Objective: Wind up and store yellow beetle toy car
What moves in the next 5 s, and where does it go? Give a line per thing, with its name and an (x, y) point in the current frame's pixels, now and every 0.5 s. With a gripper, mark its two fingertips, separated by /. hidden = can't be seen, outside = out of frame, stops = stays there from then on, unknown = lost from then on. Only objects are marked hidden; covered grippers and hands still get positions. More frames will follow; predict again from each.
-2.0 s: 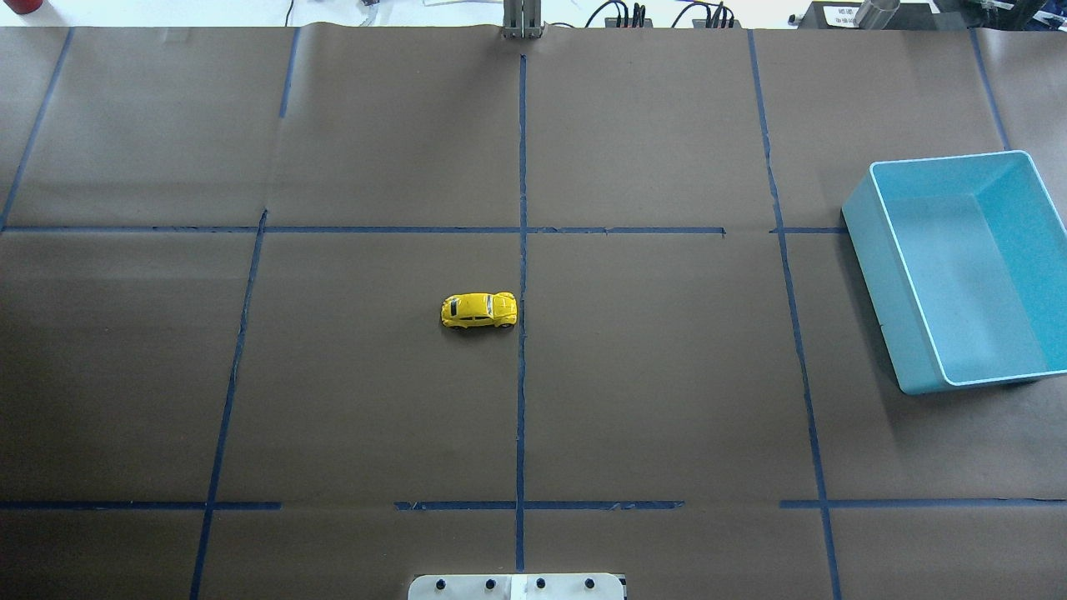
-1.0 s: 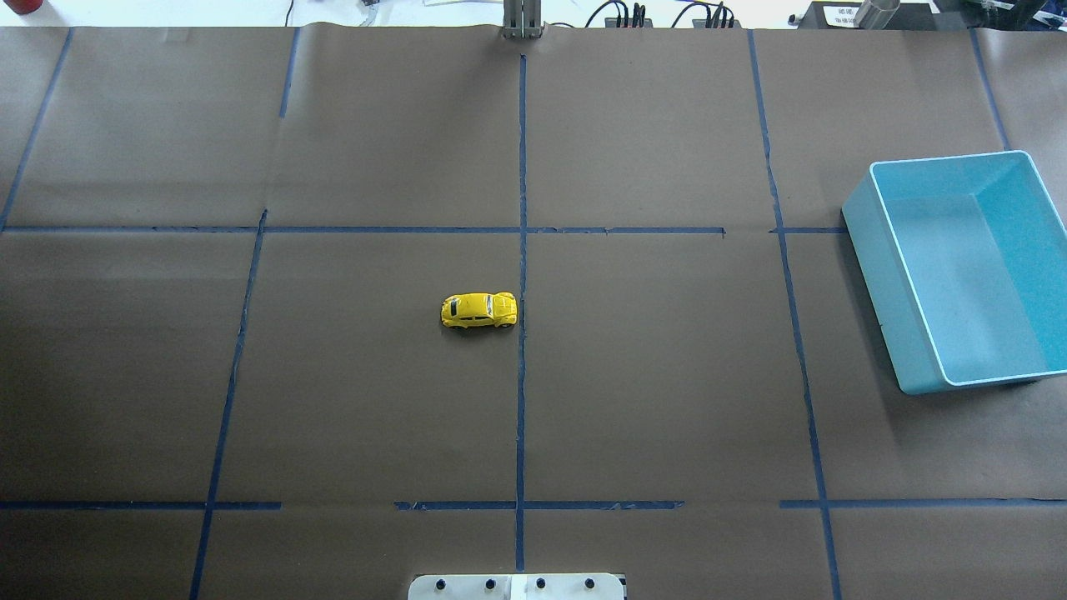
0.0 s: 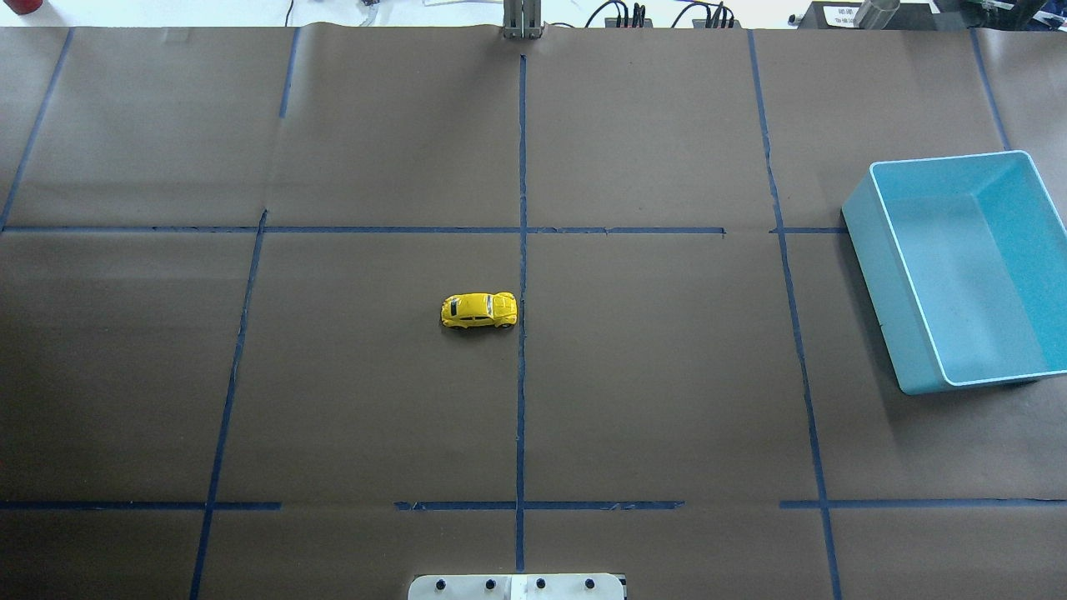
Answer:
robot's left gripper: outside outside/(11, 187) (202, 173)/(232, 224) (339, 213)/(359, 271) (411, 246)/(413, 307) (449, 286)/(444, 347) (475, 291)/(477, 351) (486, 273)/(489, 332) (496, 265)/(499, 322) (502, 268)/(506, 324) (499, 277)/(504, 331)

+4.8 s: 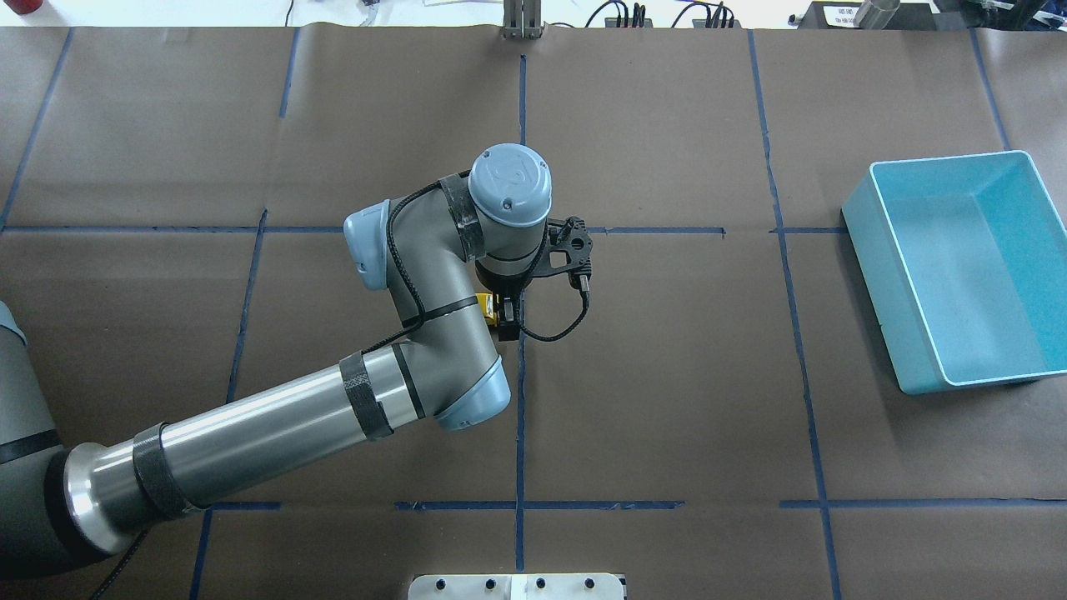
yellow beetle toy car: (478, 310) (480, 310) (485, 310) (490, 310) (496, 311) (514, 313) (532, 314) (544, 327) (540, 333) (533, 342) (525, 344)
robot's left gripper: (501, 274)/(505, 329) (499, 279)/(503, 332) (502, 284)/(506, 333) (505, 290)/(509, 331) (503, 296)/(506, 328) (510, 295)/(513, 326) (550, 291)/(551, 323) (570, 313)/(570, 346) (565, 321)/(565, 354) (560, 328)/(559, 361) (547, 332)/(546, 365)

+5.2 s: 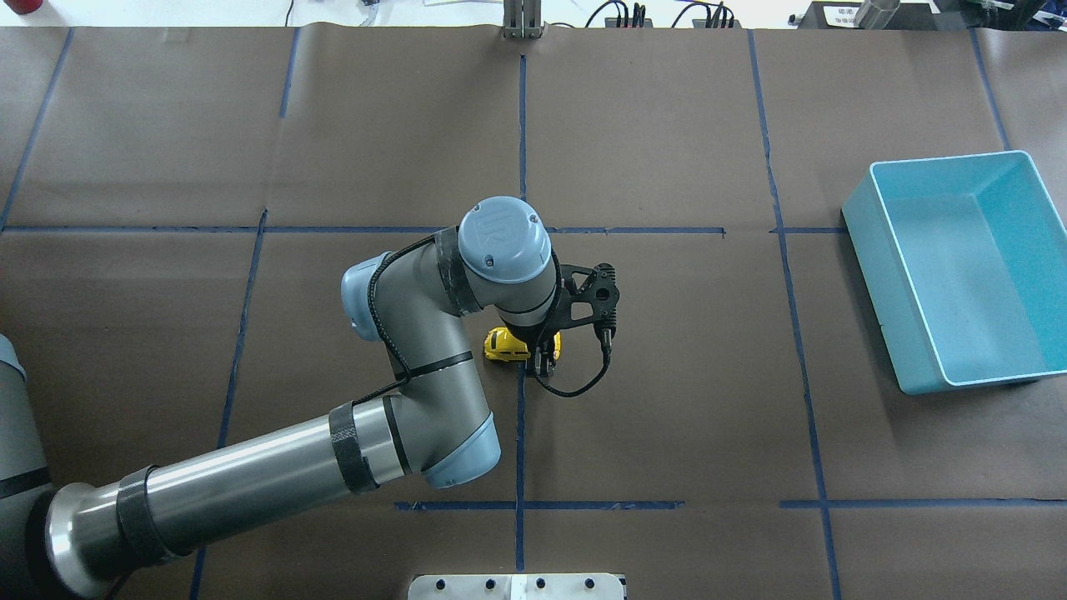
yellow beetle toy car: (522, 345) (488, 353) (467, 355) (452, 354) (453, 353) (695, 378) (865, 395) stops
robot's left gripper: (538, 334)/(537, 367) (516, 341)/(513, 373) (490, 343)/(488, 376) (464, 340)/(461, 372) (413, 312)/(405, 370) (308, 282)/(302, 341) (189, 271)/(191, 328) (79, 244)/(95, 299) outside outside outside
robot's right gripper: outside outside outside outside outside outside outside outside outside (1027, 243)/outside (944, 298)/(956, 234)

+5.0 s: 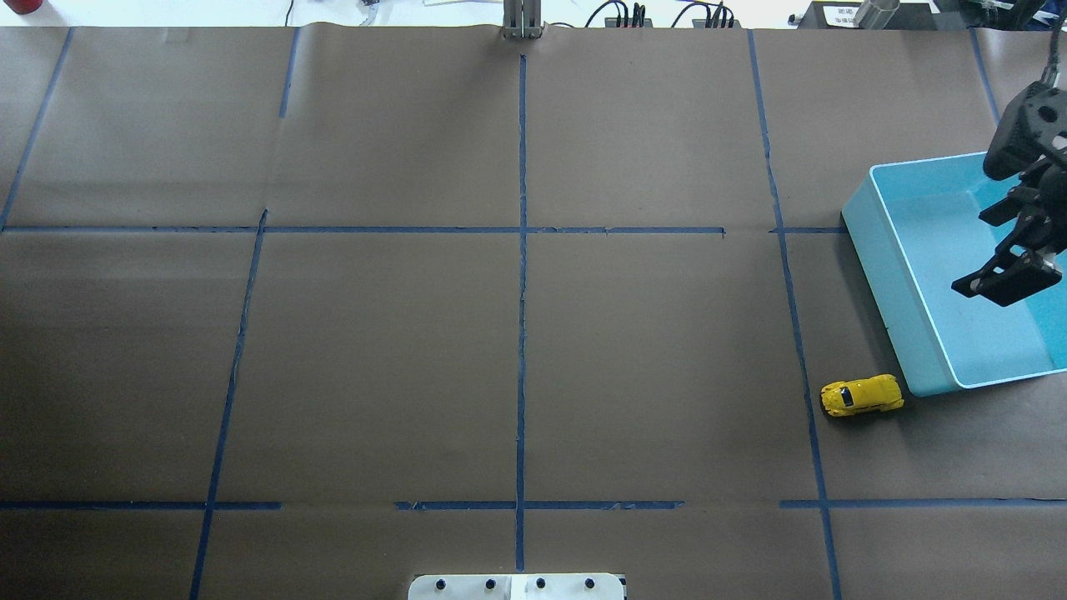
yellow beetle toy car: (862, 395) (862, 395) (862, 395) (862, 395) (862, 395) (862, 395) (862, 398) (863, 402) (860, 395) (919, 355) (1024, 305)
robot's right gripper: (944, 298)/(956, 234) (895, 359)/(881, 291) (896, 411)/(875, 343) (900, 425)/(878, 359) (887, 431)/(865, 369) (882, 434)/(861, 372) (876, 439)/(853, 379) (859, 424)/(847, 390) (860, 413)/(849, 382) (920, 378)/(909, 343) (1043, 318)/(1034, 283)

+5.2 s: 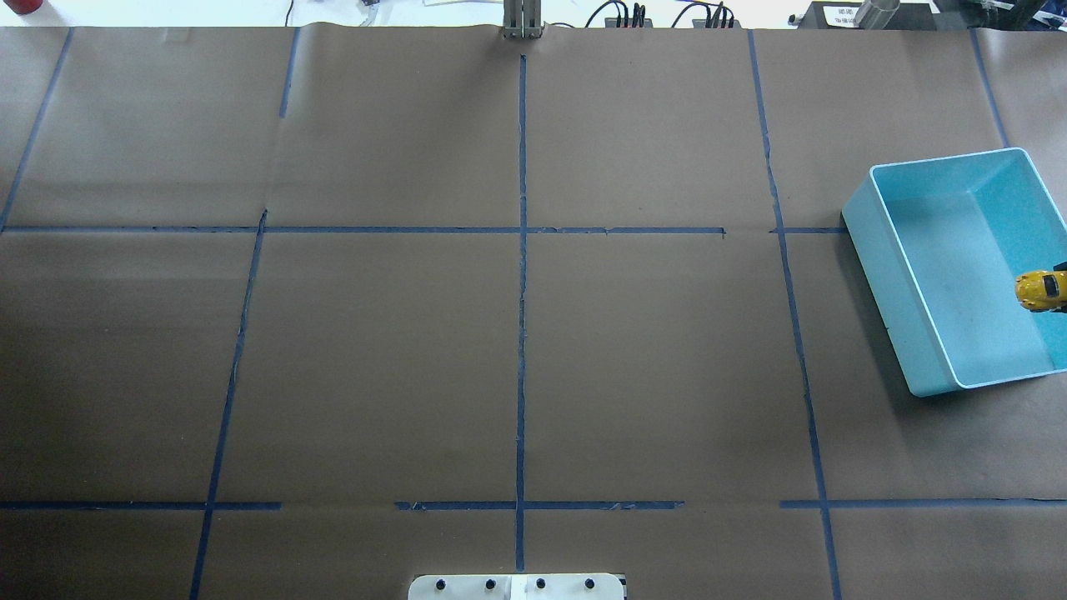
yellow beetle toy car: (1059, 288) (1024, 285) (988, 287) (973, 291) (964, 294) (955, 300) stops
robot's right gripper: (1055, 311)/(1047, 278) (1021, 305)/(1013, 275) (978, 307)/(970, 279) (966, 314)/(957, 287) (954, 307)/(945, 281) (960, 313)/(943, 263) (1004, 284)/(996, 226) outside outside outside outside

